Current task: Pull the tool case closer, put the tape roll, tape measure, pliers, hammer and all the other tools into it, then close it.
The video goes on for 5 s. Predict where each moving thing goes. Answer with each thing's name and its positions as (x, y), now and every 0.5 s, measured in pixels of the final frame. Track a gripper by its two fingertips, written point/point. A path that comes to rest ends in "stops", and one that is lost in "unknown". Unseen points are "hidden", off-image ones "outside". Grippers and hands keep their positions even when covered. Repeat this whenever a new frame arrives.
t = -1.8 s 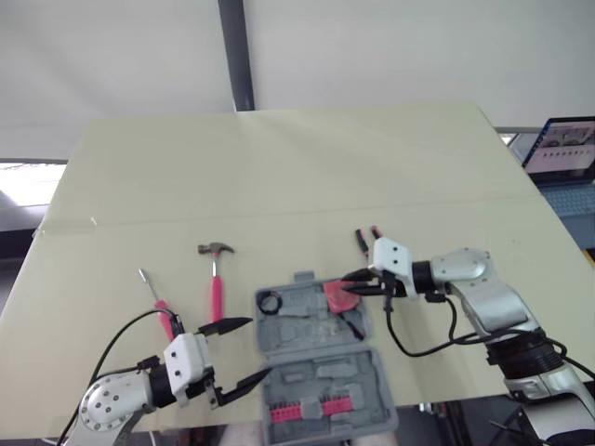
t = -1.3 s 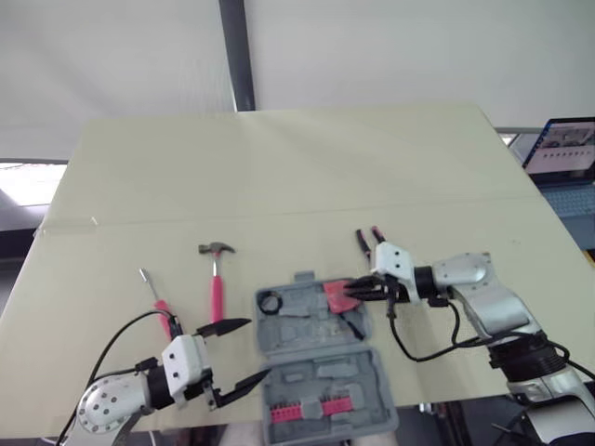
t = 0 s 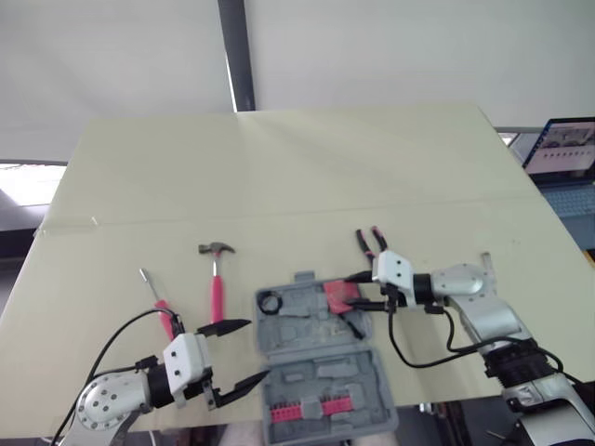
left gripper: (252, 321)/(270, 370) (252, 321)/(270, 369) (252, 319)/(272, 366) (251, 314)/(271, 360) (250, 310)/(271, 355) (234, 319)/(258, 361) (213, 330)/(241, 370) (210, 329)/(240, 368) (235, 310)/(263, 351) (253, 295)/(281, 337) (249, 297)/(279, 338)
right gripper: (343, 280)/(344, 302) (343, 280)/(342, 298) (344, 282)/(343, 300) (344, 287)/(342, 305) (344, 287)/(342, 305) (379, 300)/(371, 323) (423, 316)/(407, 345) (442, 317)/(420, 345) (422, 294)/(398, 312) (404, 275)/(378, 284) (397, 272)/(376, 278)

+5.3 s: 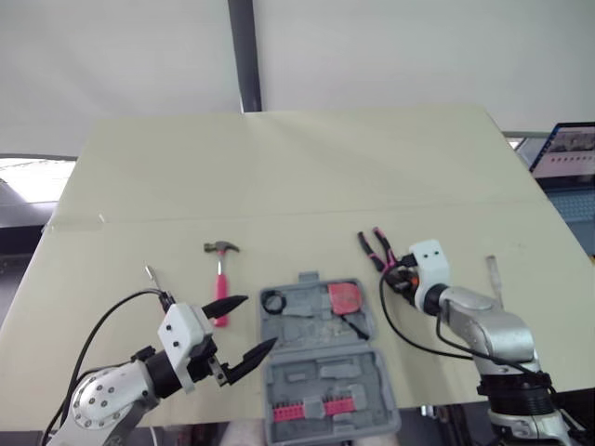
pink and black pliers: (383, 259) (380, 261) (331, 326) (311, 330) (302, 327) (301, 329) stops
left gripper: (248, 297)/(278, 337) (218, 300)/(248, 339) (205, 334)/(224, 386) (202, 345)/(222, 396) (209, 343)/(230, 393) (212, 340)/(234, 390) (215, 337)/(237, 386) (217, 336)/(239, 384) (218, 336)/(240, 385) (219, 334)/(242, 383) (221, 331)/(244, 379)
right gripper: (393, 272)/(386, 277) (397, 270)/(393, 277) (358, 329)/(358, 334) (337, 327)/(337, 333) (325, 322)/(326, 329) (323, 322)/(325, 332) (322, 323)/(323, 336) (317, 325)/(319, 338) (307, 329)/(308, 339) stops

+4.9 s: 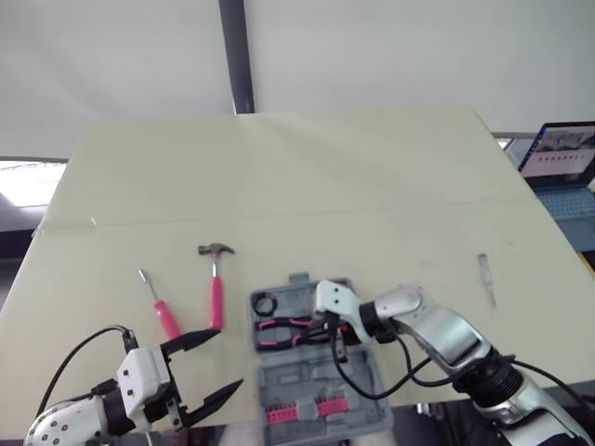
left gripper: (221, 330)/(244, 378) (220, 335)/(244, 385) (227, 327)/(251, 375) (234, 315)/(258, 363) (229, 317)/(253, 362) (204, 344)/(230, 387) (191, 356)/(217, 397) (211, 360)/(225, 382) (240, 364)/(241, 366) (252, 360)/(253, 363) (261, 356)/(263, 359)
right gripper: (304, 330)/(306, 338) (303, 331)/(304, 339) (302, 335)/(302, 343) (300, 339)/(300, 346) (326, 337)/(323, 349) (396, 330)/(385, 354) (442, 328)/(426, 359) (423, 335)/(414, 352) (394, 345)/(394, 348) (374, 344)/(374, 347) (364, 343)/(364, 346)

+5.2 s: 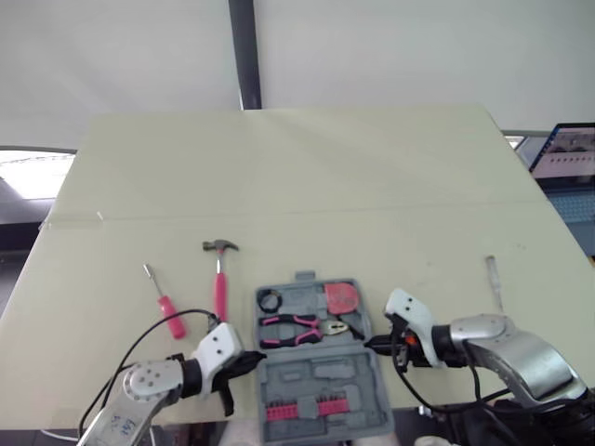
grey tool case: (321, 358) (322, 350) (322, 340) (322, 333) (321, 326) (319, 319) stops
pink tape measure: (341, 298) (345, 292) (346, 285) (344, 278) (343, 272) (342, 268) stops
black tape roll: (270, 301) (274, 293) (275, 285) (274, 280) (274, 274) (274, 267) (273, 265) (273, 265) (273, 266) stops
pink and black pliers: (303, 331) (306, 322) (306, 314) (305, 307) (305, 300) stops
left gripper: (265, 354)/(267, 357) (268, 344)/(270, 347) (270, 335)/(271, 338) (270, 327)/(271, 330) (269, 320)/(271, 322) (269, 313)/(270, 315) (269, 312)/(270, 314) (269, 310)/(270, 313) (267, 312)/(268, 314) (257, 311)/(259, 314) (231, 297)/(239, 306)
right gripper: (363, 344)/(363, 347) (365, 337)/(365, 340) (365, 328)/(365, 331) (363, 320)/(363, 323) (362, 313)/(362, 316) (360, 309)/(360, 311) (359, 307)/(359, 309) (359, 306)/(359, 308) (362, 307)/(362, 309) (382, 310)/(382, 313) (408, 313)/(406, 319)

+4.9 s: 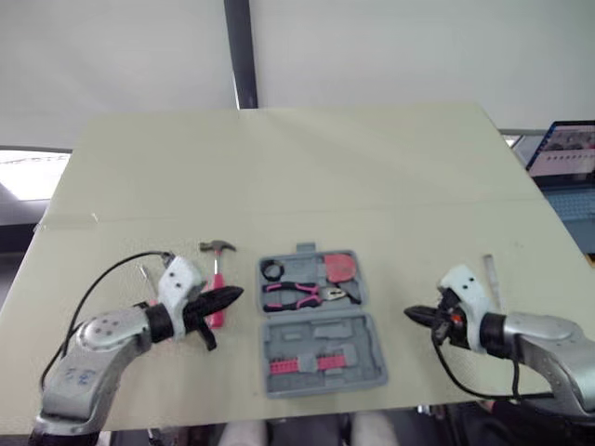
clear tester screwdriver: (492, 280) (492, 280) (494, 281) (494, 281) (494, 281) (494, 281) (494, 281) (494, 281) (494, 281) (436, 285) (379, 289)
left gripper: (243, 288)/(244, 291) (184, 334)/(215, 367) (159, 378)/(193, 415) (175, 364)/(208, 402) (210, 342)/(238, 386) (250, 317)/(271, 372) (265, 308)/(284, 361) (262, 304)/(286, 355) (261, 303)/(286, 353) (235, 312)/(262, 357) (208, 322)/(238, 361)
right gripper: (404, 309)/(403, 312) (423, 328)/(416, 345) (443, 342)/(432, 383) (440, 338)/(426, 376) (445, 324)/(426, 357) (497, 296)/(462, 314) (520, 297)/(480, 298) (507, 289)/(469, 289) (497, 285)/(471, 284) (442, 287)/(427, 289) (387, 289)/(382, 293)

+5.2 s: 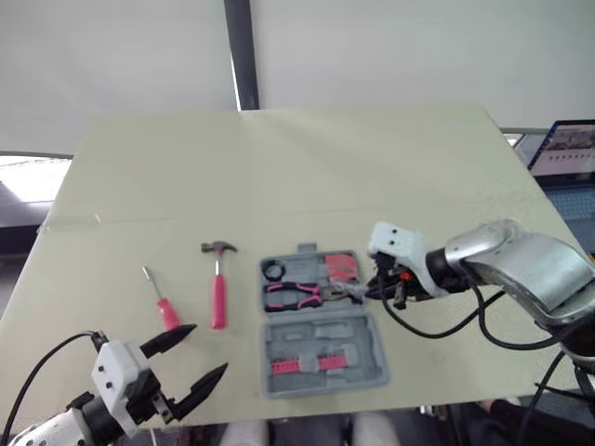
pink tape measure: (341, 268) (339, 268) (335, 266) (329, 265) stops
black tape roll: (273, 270) (271, 271) (268, 271) stops
pink and black pliers: (305, 295) (302, 296) (299, 296) stops
clear tester screwdriver: (356, 291) (322, 322) (309, 327) (296, 330) (293, 331) stops
left gripper: (197, 325)/(229, 362) (195, 345)/(225, 387) (192, 354)/(220, 398) (195, 358)/(223, 402) (199, 358)/(227, 402) (202, 357)/(231, 401) (205, 356)/(234, 400) (209, 351)/(239, 394) (213, 345)/(243, 387) (215, 344)/(246, 385) (218, 342)/(248, 384)
right gripper: (365, 290)/(364, 295) (330, 321)/(330, 326) (316, 325)/(316, 329) (304, 327)/(304, 332) (299, 326)/(303, 332) (297, 325)/(305, 331) (295, 324)/(306, 330) (297, 322)/(304, 328) stops

